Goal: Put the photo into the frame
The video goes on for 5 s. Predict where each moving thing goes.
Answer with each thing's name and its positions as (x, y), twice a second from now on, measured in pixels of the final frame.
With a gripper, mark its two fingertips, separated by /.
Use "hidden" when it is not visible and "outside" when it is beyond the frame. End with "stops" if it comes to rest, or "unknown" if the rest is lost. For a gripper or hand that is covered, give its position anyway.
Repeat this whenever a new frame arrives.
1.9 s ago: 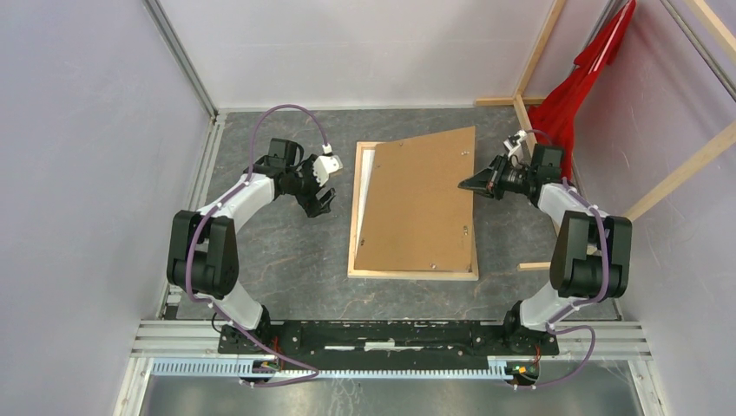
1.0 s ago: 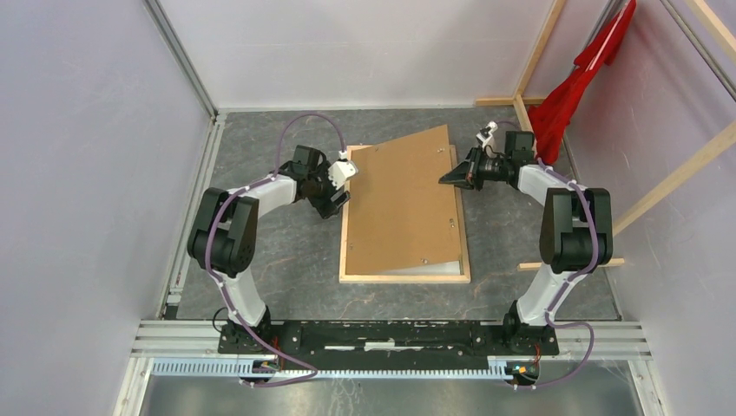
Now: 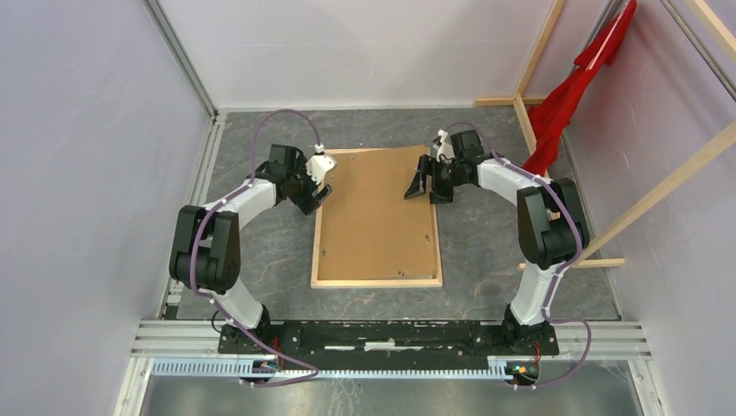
robot's left gripper: (303, 185)/(319, 205) (303, 190)/(319, 209) (298, 193)/(315, 211) (304, 209)/(316, 223) (308, 215)/(317, 226) stops
robot's right gripper: (406, 196)/(424, 202) (406, 189)/(430, 192) (388, 203)/(408, 201) (343, 256)/(354, 248) (321, 254)/(331, 247) (321, 259)/(331, 252) (318, 258)/(328, 252) (317, 258)/(325, 253) stops

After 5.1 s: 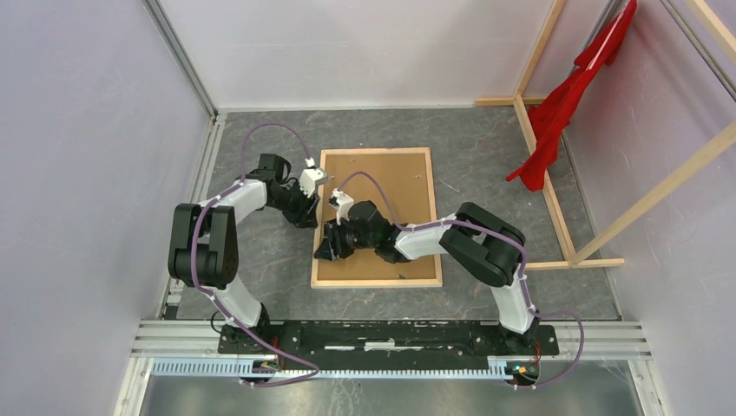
robot's left gripper: (309, 218)/(316, 225) (300, 212)/(307, 220) (304, 197)/(315, 205) (313, 199)/(318, 202) (314, 199)/(319, 202) (316, 199)/(320, 202) (316, 200)/(321, 202) (316, 200)/(321, 203) (316, 200)/(321, 202) (318, 201)/(323, 203) (316, 193)/(323, 197)
robot's right gripper: (316, 254)/(324, 249) (324, 250)/(332, 245) (336, 198)/(350, 195) (331, 185)/(342, 184) (326, 179)/(336, 179) (325, 176)/(335, 176) (324, 174)/(333, 174) (324, 175)/(331, 174) (324, 175)/(330, 175) (323, 182)/(328, 180) (330, 180)/(336, 178)

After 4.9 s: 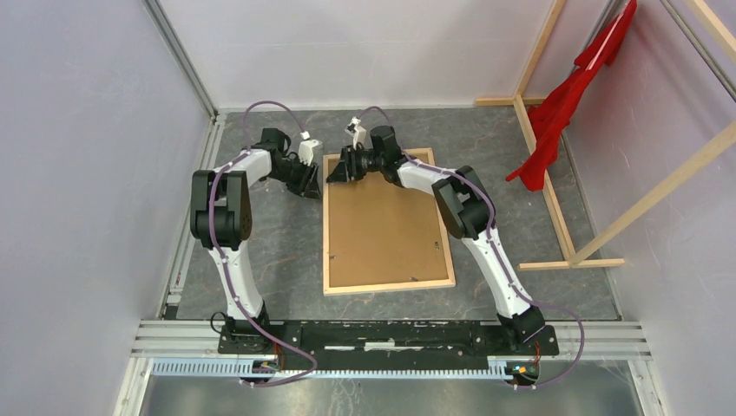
robot's right gripper: (329, 180)/(335, 178) (331, 181)/(336, 178) (330, 183)/(334, 180) (328, 184)/(332, 181) (328, 184)/(331, 181) (329, 184)/(333, 181) (353, 156)/(363, 154) (352, 168)/(362, 167) (349, 166)/(359, 165) stops

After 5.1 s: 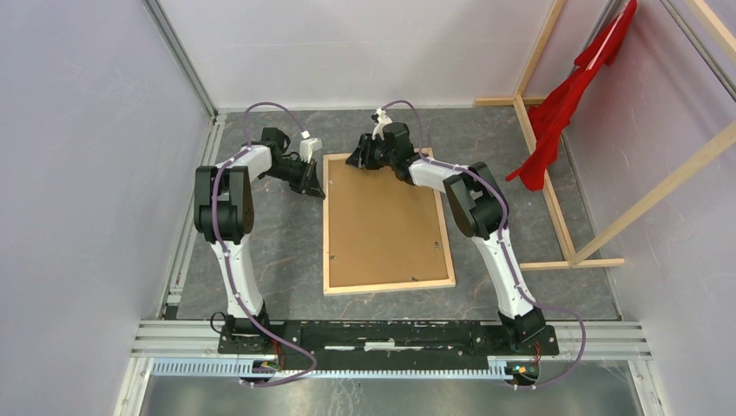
wooden picture frame: (385, 221) (385, 221) (385, 221) (383, 219) (373, 213) (367, 210) (367, 210) (366, 210) (369, 212) (383, 212) (383, 211)
brown backing board: (385, 221) (385, 221) (385, 221) (383, 219) (373, 213) (367, 210) (367, 210) (366, 210) (369, 212) (383, 212) (383, 211)
robot's left gripper: (324, 197)/(325, 197) (324, 197)/(325, 197) (317, 208)/(319, 210) (316, 236)/(318, 238) (323, 249)/(325, 255) (332, 256)/(334, 272) (277, 164)/(285, 172) (272, 184)/(277, 188) (281, 228)/(284, 235) (329, 268)/(326, 284) (297, 180)/(302, 192)
robot's right gripper: (349, 161)/(357, 161) (351, 158)/(359, 158) (365, 162)/(383, 164) (427, 177)/(451, 184) (380, 155)/(403, 159) (372, 148)/(395, 151) (414, 178)/(441, 181) (423, 226)/(447, 232) (412, 179)/(434, 186) (396, 142)/(418, 147) (418, 150)/(444, 155)

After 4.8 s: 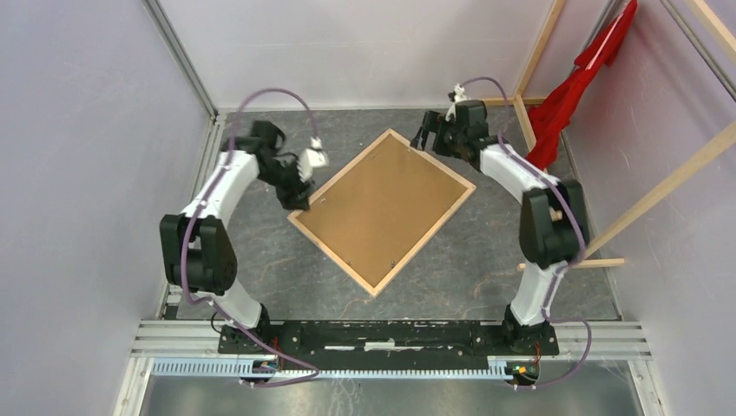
robot's left gripper: (307, 196)/(311, 210) (292, 187)/(298, 194) (302, 216)/(307, 224) (304, 227)/(308, 237) (315, 228)/(318, 233) stops
robot's right gripper: (412, 144)/(437, 149) (430, 211)/(454, 217) (426, 217)/(446, 224) (437, 199)/(462, 204) (374, 221)/(394, 217) (331, 238)/(348, 232) (324, 240)/(338, 236) (329, 234)/(330, 234) (334, 233)/(334, 233) (334, 228)/(334, 228) (330, 227)/(330, 227)

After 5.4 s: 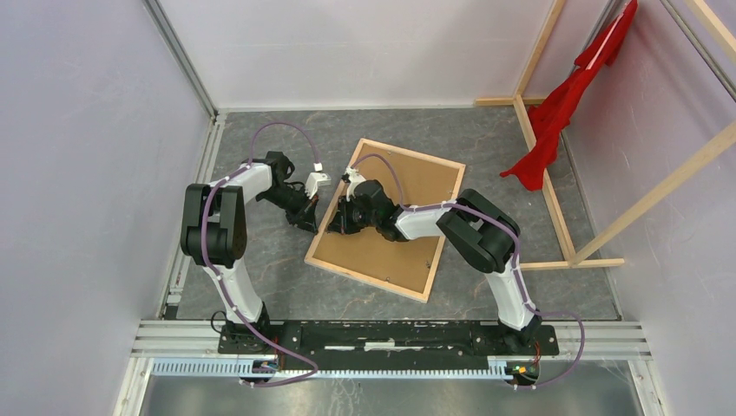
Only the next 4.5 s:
robot's left gripper: (318, 232)/(318, 232) (318, 232)/(318, 232) (321, 212)/(323, 215) (332, 190)/(336, 193) (337, 192)/(337, 193) (337, 192)/(337, 193) (337, 192)/(337, 193) (337, 192)/(337, 193) (337, 192)/(337, 193) (321, 209)/(322, 211)
robot's right gripper: (329, 228)/(329, 228) (329, 227)/(329, 227) (355, 190)/(366, 190) (361, 174)/(375, 175) (356, 166)/(366, 166) (354, 168)/(362, 168) (351, 167)/(358, 168) (350, 166)/(357, 167) (371, 167)/(384, 168) (438, 174)/(464, 182)

